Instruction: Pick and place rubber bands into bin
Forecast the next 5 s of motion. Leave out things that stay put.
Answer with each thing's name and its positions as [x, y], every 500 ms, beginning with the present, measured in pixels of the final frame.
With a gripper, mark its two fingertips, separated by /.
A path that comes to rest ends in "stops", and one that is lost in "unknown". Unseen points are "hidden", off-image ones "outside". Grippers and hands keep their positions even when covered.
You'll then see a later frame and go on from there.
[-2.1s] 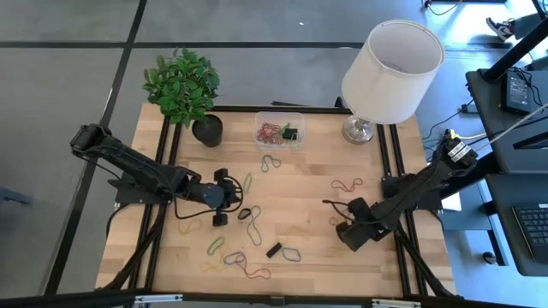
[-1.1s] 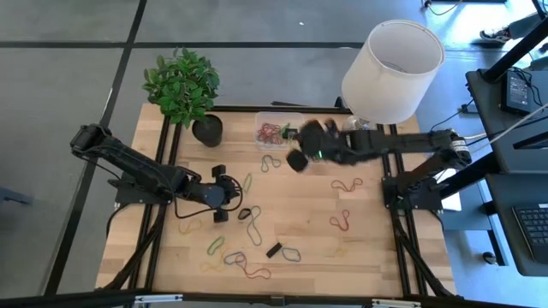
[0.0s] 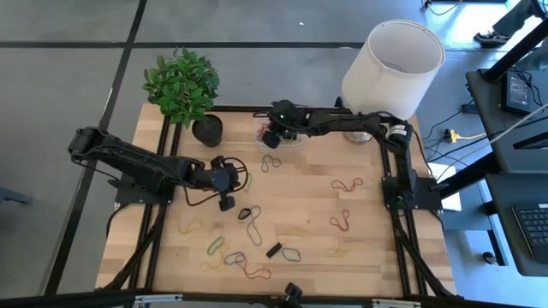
robot's left gripper: [240, 184]/[240, 184] [239, 194]/[239, 194] [236, 201]/[236, 201] [230, 185]/[232, 191] [226, 192]/[229, 197] [229, 202]/[229, 202] [234, 190]/[234, 190] [219, 196]/[222, 198] [222, 201]/[223, 201] [226, 198]/[226, 198] [218, 200]/[222, 203]
robot's right gripper: [268, 126]/[270, 124] [274, 127]/[279, 122] [299, 158]/[301, 156] [324, 196]/[324, 196] [341, 206]/[341, 206] [347, 204]/[347, 203] [349, 203]/[349, 202] stops

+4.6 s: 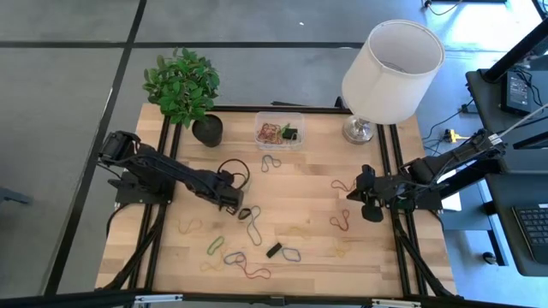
robot's left gripper: [222, 197]/[223, 197] [218, 201]/[220, 202] [245, 186]/[245, 186] [270, 129]/[270, 129] [268, 125]/[268, 125] [267, 129]/[268, 134] [269, 134]/[272, 138] [263, 173]/[263, 173] [252, 199]/[252, 199] [226, 199]/[226, 199] [221, 204]/[221, 204]
robot's right gripper: [347, 199]/[347, 198] [347, 199]/[347, 198] [345, 192]/[346, 191] [343, 177]/[343, 176] [342, 168]/[342, 167] [342, 165]/[342, 164] [342, 165]/[342, 164] [340, 168]/[340, 167] [327, 184]/[327, 184] [307, 213]/[308, 212] [298, 229]/[300, 219]

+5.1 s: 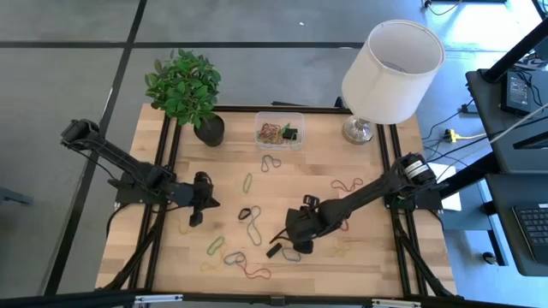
robot's left gripper: [220, 205]/[220, 205] [220, 207]/[220, 207] [222, 206]/[222, 206] [226, 202]/[226, 202] [228, 194]/[228, 194] [229, 193]/[229, 193] [229, 188]/[229, 188] [228, 200]/[228, 200] [222, 216]/[222, 216] [223, 231]/[223, 232] [238, 248]/[238, 248]
robot's right gripper: [297, 230]/[299, 220] [295, 231]/[296, 225] [292, 221]/[292, 221] [288, 155]/[288, 155] [272, 127]/[272, 127] [277, 132]/[278, 131] [279, 133]/[280, 128] [271, 160]/[272, 159] [280, 210]/[280, 209] [302, 234]/[302, 234] [328, 243]/[328, 243]

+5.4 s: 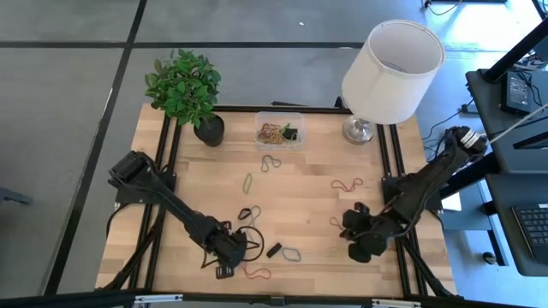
robot's left gripper: [232, 256]/[232, 257] [231, 257]/[231, 260] [233, 254]/[233, 257] [229, 252]/[230, 258] [231, 256]/[231, 257] [245, 233]/[245, 233] [270, 175]/[270, 175] [281, 129]/[281, 129] [279, 129]/[279, 132] [288, 127]/[290, 132] [289, 158]/[289, 159]
robot's right gripper: [341, 237]/[341, 237] [342, 238]/[342, 237] [342, 238]/[342, 237] [342, 238]/[342, 237] [342, 238]/[342, 237] [341, 233]/[341, 233] [343, 218]/[343, 218] [333, 201]/[333, 201] [329, 193]/[329, 193] [329, 194]/[329, 193] [339, 202]/[339, 202]

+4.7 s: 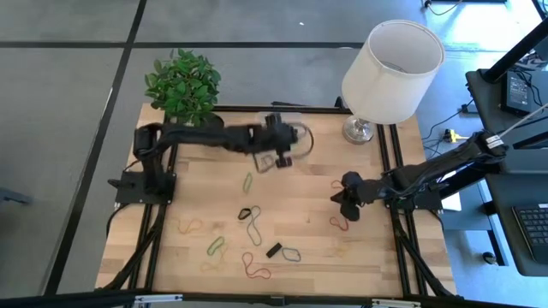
black rubber band: [245, 213] [245, 213] [245, 213] hidden hidden hidden hidden hidden hidden [293, 140] [293, 140]
robot's left gripper: [292, 136]/[293, 140] [277, 173]/[277, 173] [257, 193]/[260, 196] [238, 207]/[243, 212] [253, 214]/[253, 214] [284, 175]/[284, 175] [297, 136]/[297, 137] [288, 128]/[289, 129] [285, 137]/[288, 140] [279, 176]/[279, 176] [273, 208]/[273, 209]
robot's right gripper: [331, 200]/[331, 200] [344, 202]/[344, 202] [348, 204]/[348, 203] [349, 204]/[348, 204] [348, 204]/[348, 204] [348, 204]/[348, 203] [347, 201]/[347, 200] [346, 198]/[346, 197] [346, 198]/[346, 197] [345, 192]/[345, 191] [349, 192]/[352, 187]

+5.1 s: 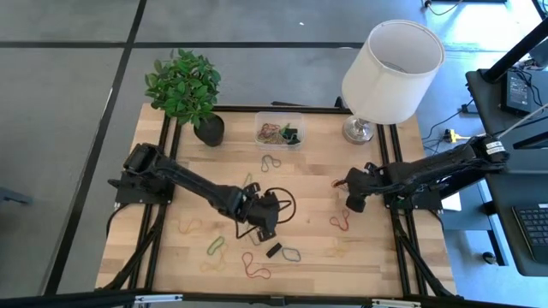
red rubber band: [347, 185] hidden hidden hidden hidden [271, 133] stops
robot's left gripper: [272, 211]/[272, 211] [255, 207]/[255, 207] [232, 191]/[232, 191] [226, 181]/[226, 181] [222, 180]/[222, 180] [222, 180]/[222, 180] [221, 180]/[221, 185] [217, 194]/[216, 200] [193, 218]/[195, 223] [182, 224]/[188, 233] [185, 234]/[188, 239]
robot's right gripper: [349, 192]/[353, 186] [350, 192]/[351, 189] [318, 168]/[318, 168] [280, 137]/[280, 136] [274, 135]/[277, 132] [276, 141]/[281, 136] [290, 167]/[292, 165] [314, 188]/[315, 187] [322, 195]/[323, 194] [323, 199]/[324, 197] [322, 200]/[323, 198]

